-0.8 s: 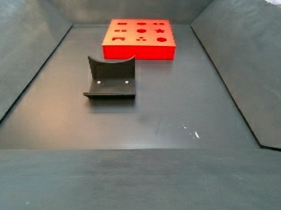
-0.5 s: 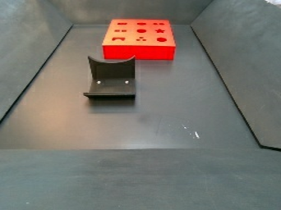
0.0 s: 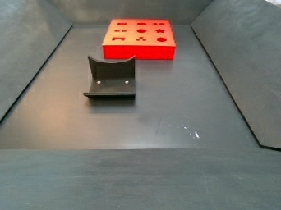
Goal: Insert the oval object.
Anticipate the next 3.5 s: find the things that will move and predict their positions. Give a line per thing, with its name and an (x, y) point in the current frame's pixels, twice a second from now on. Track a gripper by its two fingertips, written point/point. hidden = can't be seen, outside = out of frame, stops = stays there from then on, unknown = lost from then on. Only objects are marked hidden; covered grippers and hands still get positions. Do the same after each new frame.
yellow oval peg: hidden hidden (143, 0) (142, 4) (141, 10) (140, 14) (139, 19) (139, 22)
robot gripper: outside outside outside outside (135, 2)/(147, 2) (135, 8)/(146, 8) (134, 15)/(145, 15) (133, 18)/(144, 18)

